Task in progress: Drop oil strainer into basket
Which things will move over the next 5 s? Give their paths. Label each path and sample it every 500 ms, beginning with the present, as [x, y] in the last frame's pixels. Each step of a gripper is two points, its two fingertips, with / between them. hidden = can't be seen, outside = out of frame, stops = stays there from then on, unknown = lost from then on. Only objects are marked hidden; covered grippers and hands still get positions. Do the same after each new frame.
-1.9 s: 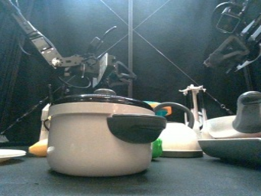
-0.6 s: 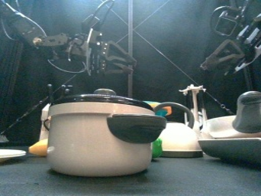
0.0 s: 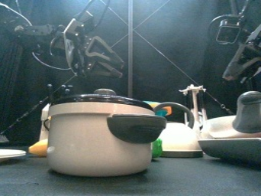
white frying pan with gray handle: [236, 122] [236, 122] [236, 122] [236, 123] [233, 126] [232, 127] [230, 127] stops
left gripper: [124, 64]/[122, 76] [133, 66]/[130, 79] [171, 78]/[165, 91] [194, 100]/[186, 110] [208, 119]/[196, 126] [208, 118]/[196, 125] [204, 113]/[193, 121] [200, 108]/[190, 116] [185, 109]/[176, 118] [176, 105]/[168, 114] [171, 106]/[165, 115]
right gripper: [223, 77]/[230, 79] [250, 76]/[259, 83] outside outside outside outside outside outside outside outside outside

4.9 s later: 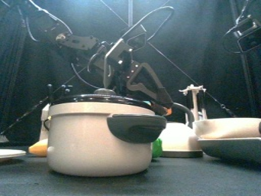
white frying pan with gray handle: [229, 128] [229, 128] [229, 127] [229, 126] [229, 125] [228, 126] [227, 127] [224, 121] [225, 121] [226, 124] [225, 126]
orange toy carrot: hidden hidden hidden hidden hidden hidden [223, 124] [217, 120] [220, 120] [224, 122] hidden
left gripper: [172, 106]/[166, 114] [168, 110]/[162, 117] [158, 105]/[152, 112] [148, 99]/[143, 107] [139, 95]/[134, 103] [135, 92]/[131, 100] [131, 89]/[127, 98] [127, 90]/[124, 99] [124, 90]/[121, 99] stops

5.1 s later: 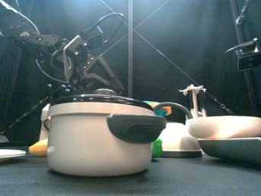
white frying pan with gray handle: [225, 127] [225, 127] [226, 124] [225, 124] [222, 125] [220, 123] [219, 121] [212, 110] [206, 100] [189, 95] [169, 92]
orange toy carrot: hidden hidden hidden hidden hidden hidden [212, 118] [207, 110] [202, 102] [182, 96] [158, 91]
left gripper: [123, 91]/[120, 99] [123, 92]/[119, 100] [123, 92]/[119, 100] [122, 93]/[119, 101] [121, 93]/[118, 102] [120, 95]/[117, 103] [119, 96]/[116, 104] [115, 96]/[112, 104] [112, 97]/[108, 104] [102, 96]/[98, 103] [90, 94]/[86, 101]
right gripper: outside outside outside outside outside outside [250, 104]/[255, 115] [246, 95]/[251, 107] [243, 86]/[247, 98] [224, 83]/[227, 94] [201, 81]/[203, 90]

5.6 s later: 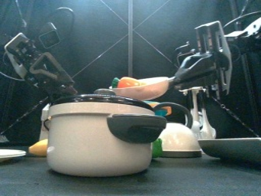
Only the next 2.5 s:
white frying pan with gray handle: [145, 88] [121, 107] [106, 122] [91, 136] [84, 140] [73, 144]
yellow toy banana: [48, 148] [46, 148] [43, 147] [36, 147] [34, 146] [34, 146]
left gripper: [77, 92]/[72, 99] [73, 93]/[69, 100] [68, 94]/[64, 100] [65, 94]/[61, 100] stops
right gripper: [172, 80]/[173, 86] [149, 96]/[151, 103] [137, 105]/[140, 112] [128, 115]/[131, 123] [124, 111]/[135, 133] [140, 101]/[150, 126]

